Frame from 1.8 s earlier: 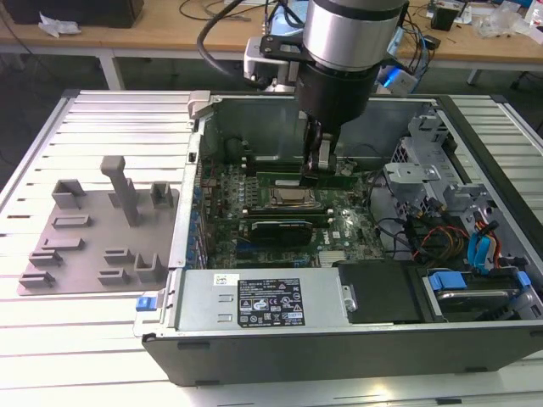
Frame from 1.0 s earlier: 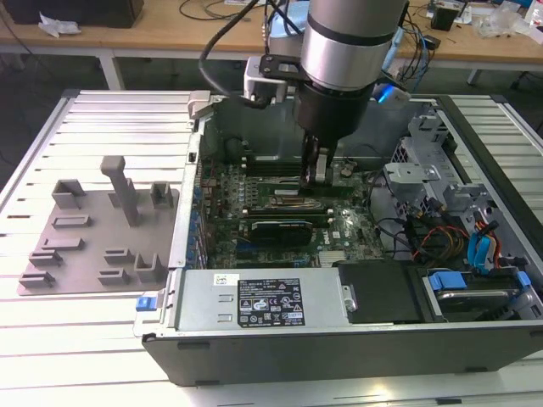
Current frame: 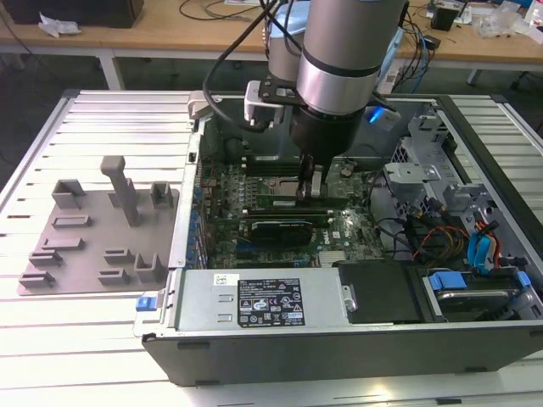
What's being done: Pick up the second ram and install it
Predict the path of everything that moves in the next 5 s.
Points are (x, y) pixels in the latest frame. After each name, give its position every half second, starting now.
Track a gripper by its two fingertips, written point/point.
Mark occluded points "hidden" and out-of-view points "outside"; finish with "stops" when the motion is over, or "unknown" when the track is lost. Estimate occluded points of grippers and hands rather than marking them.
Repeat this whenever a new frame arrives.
green RAM stick: (302, 203) (302, 204) (301, 206) (300, 209) (300, 211) (299, 211) (297, 206) (296, 202) (293, 203) stops
gripper: (300, 209)/(300, 210) (299, 211)/(299, 212) (299, 215)/(299, 215) (298, 217)/(298, 218) (298, 220)/(298, 221) (297, 220)/(297, 221) (294, 208)/(294, 209) (291, 210)/(291, 211) (286, 209)/(286, 210) (285, 212)/(285, 213) (285, 214)/(285, 214)

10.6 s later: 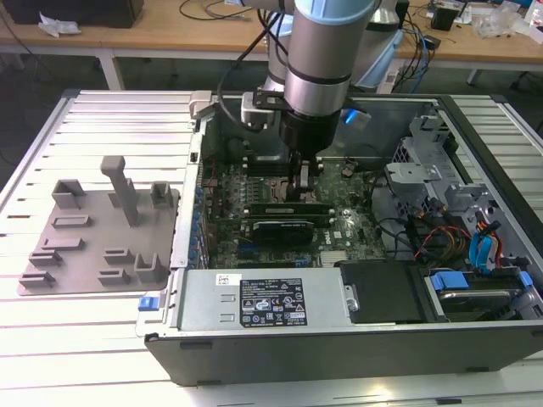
gripper: (288, 206)/(288, 206) (290, 195)/(290, 195) (289, 190)/(289, 190) (289, 189)/(289, 189) (289, 189)/(289, 189) (293, 189)/(293, 189) (315, 197)/(315, 197) (325, 203)/(325, 203) (323, 209)/(323, 209) (321, 216)/(321, 216) (323, 207)/(323, 207)

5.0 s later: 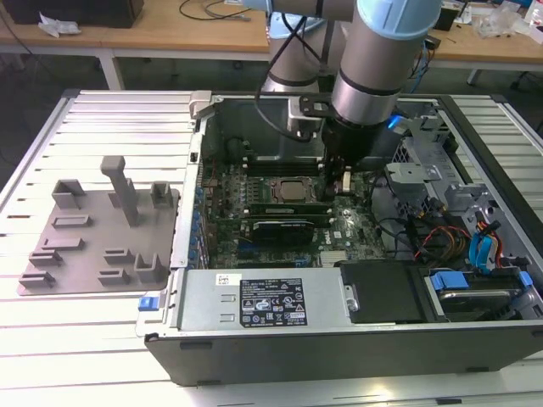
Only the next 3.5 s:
gripper: (323, 207)/(323, 207) (305, 208)/(305, 208) (277, 211)/(277, 211) (265, 212)/(265, 212) (265, 215)/(265, 215) (265, 209)/(265, 209) (270, 206)/(270, 206) (279, 206)/(279, 206)

